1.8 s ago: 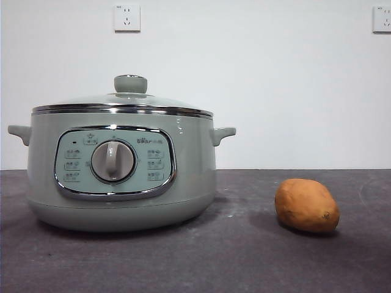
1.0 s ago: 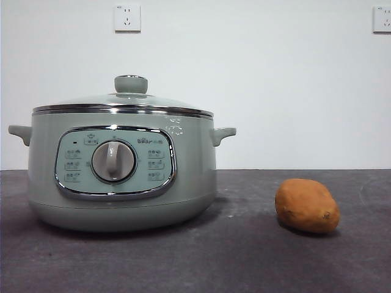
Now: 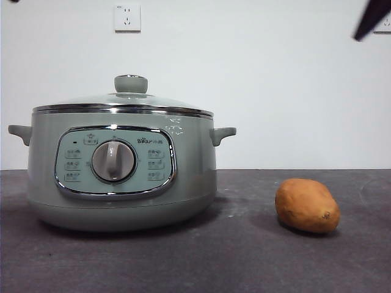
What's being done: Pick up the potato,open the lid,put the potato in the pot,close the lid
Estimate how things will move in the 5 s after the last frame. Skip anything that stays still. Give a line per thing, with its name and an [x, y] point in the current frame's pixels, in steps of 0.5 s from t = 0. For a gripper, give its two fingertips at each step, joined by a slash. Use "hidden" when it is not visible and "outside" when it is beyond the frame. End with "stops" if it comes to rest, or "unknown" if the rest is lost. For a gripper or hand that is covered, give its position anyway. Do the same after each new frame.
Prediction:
orange-brown potato: [307, 206] [308, 205] [319, 182] [334, 152] [356, 113] [356, 114] [325, 100] [223, 47] [146, 106] hidden hidden
glass pot lid with knob: [123, 101] [123, 101] [123, 101] [123, 101] [123, 101] [123, 101] [89, 15] hidden hidden hidden hidden
left gripper: [14, 1]/[17, 1] outside outside [40, 34]/[51, 28] [115, 82]/[150, 71] [117, 92]/[148, 90] outside outside outside outside outside
right gripper: [355, 38]/[359, 40] [282, 152]/[350, 159] [289, 161]/[353, 161] [300, 157]/[361, 149] [320, 118]/[380, 105] [321, 118]/[381, 106] [291, 100]/[356, 100] [197, 40]/[248, 56] [125, 105]/[162, 110] [110, 148]/[150, 149] [114, 94]/[163, 104]

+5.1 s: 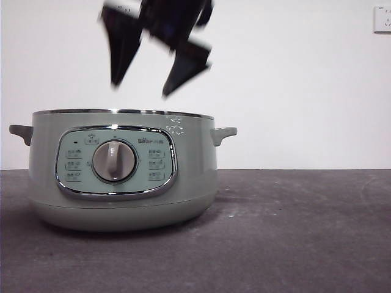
glass pot lid with knob: hidden [76, 33] [103, 71] [123, 101] stops
left gripper: outside outside outside [116, 91]/[149, 89] [112, 80]/[149, 74] [100, 23]/[137, 6] outside outside [54, 51]/[59, 45] [11, 31]/[16, 26] outside
right gripper: [115, 86]/[165, 96] outside outside outside outside outside outside outside [320, 94]/[324, 101] stops

